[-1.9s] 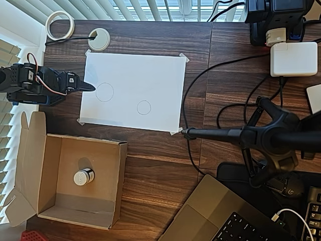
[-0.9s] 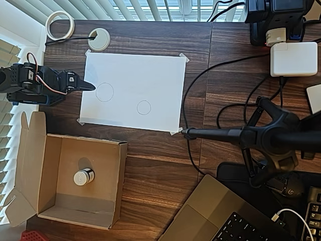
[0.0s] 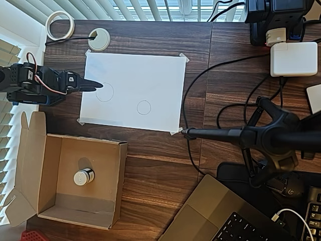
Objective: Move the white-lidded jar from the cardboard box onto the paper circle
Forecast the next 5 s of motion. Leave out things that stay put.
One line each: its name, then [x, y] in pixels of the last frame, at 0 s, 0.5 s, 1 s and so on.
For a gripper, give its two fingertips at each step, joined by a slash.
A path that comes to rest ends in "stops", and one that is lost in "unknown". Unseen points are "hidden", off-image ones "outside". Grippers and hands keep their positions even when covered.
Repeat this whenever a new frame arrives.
white-lidded jar: [84, 177] [84, 177] [84, 177] [84, 177] [84, 177] [84, 177] [84, 176] [80, 173] [83, 148] [113, 92] [136, 102]
gripper: [97, 90]/[102, 87] [91, 110]/[99, 99] [73, 180]/[94, 169] [76, 196]/[98, 185] [75, 191]/[96, 179] [83, 184]/[100, 172] [84, 183]/[94, 176] [79, 186]/[90, 179] [85, 158]/[96, 145] [118, 101]/[120, 87] [141, 109]/[143, 97]

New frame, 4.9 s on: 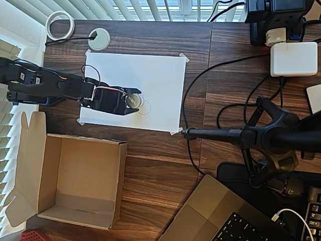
white-lidded jar: [135, 101] [138, 105] [141, 108] [142, 108] [142, 108] stops
gripper: [138, 108]/[140, 95] [146, 114]/[148, 101] [146, 116]/[148, 104] [146, 116]/[148, 104] [147, 116]/[149, 104] [147, 116]/[149, 104] [147, 116]/[149, 103] [146, 114]/[149, 94] [139, 113]/[145, 91] [111, 95]/[114, 83] [102, 91]/[104, 90]

